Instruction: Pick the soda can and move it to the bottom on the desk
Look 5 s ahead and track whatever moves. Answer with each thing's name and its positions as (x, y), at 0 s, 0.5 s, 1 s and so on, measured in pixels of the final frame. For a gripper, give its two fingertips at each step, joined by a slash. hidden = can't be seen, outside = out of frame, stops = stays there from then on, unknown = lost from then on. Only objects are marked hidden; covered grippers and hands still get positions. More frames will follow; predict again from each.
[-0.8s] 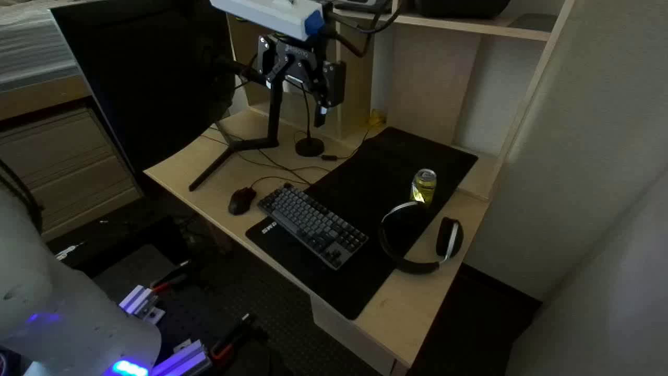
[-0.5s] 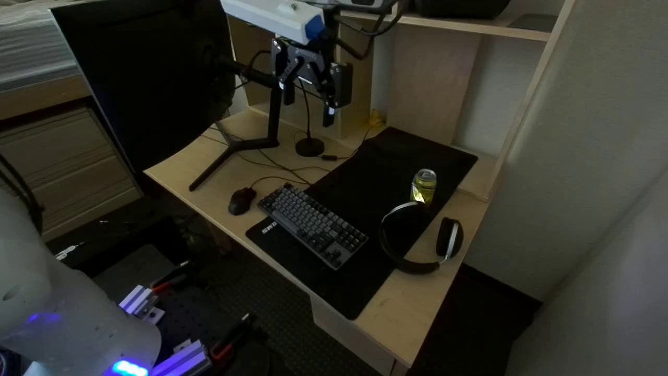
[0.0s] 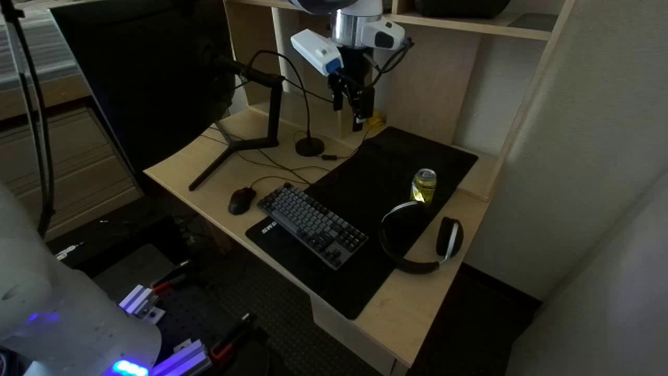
yellow soda can: (423, 188) (423, 188) (423, 188) (423, 188) (423, 188) (423, 188) (423, 188) (423, 188) (423, 188) (424, 186) (434, 176)
gripper: (358, 130)/(339, 111) (369, 135)/(356, 116) (404, 153)/(400, 131) (404, 162)/(411, 143) (411, 167)/(424, 150) (410, 182)/(430, 169) (414, 183)/(435, 171) (415, 186)/(436, 173) (413, 191)/(433, 179) (417, 189)/(431, 181) (427, 180)/(440, 171)

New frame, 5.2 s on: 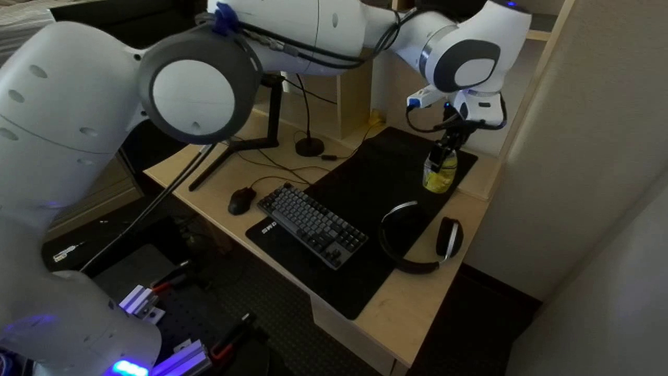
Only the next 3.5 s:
yellow soda can: (439, 170) (434, 188) (407, 241) (412, 253) (397, 287) (394, 292) (408, 288) (407, 284)
gripper: (436, 172)/(449, 161) (438, 192)/(442, 176) (415, 248)/(414, 229) (416, 258)/(416, 239) (401, 293)/(404, 273) (392, 302)/(397, 280) (411, 297)/(415, 275) (405, 293)/(412, 265)

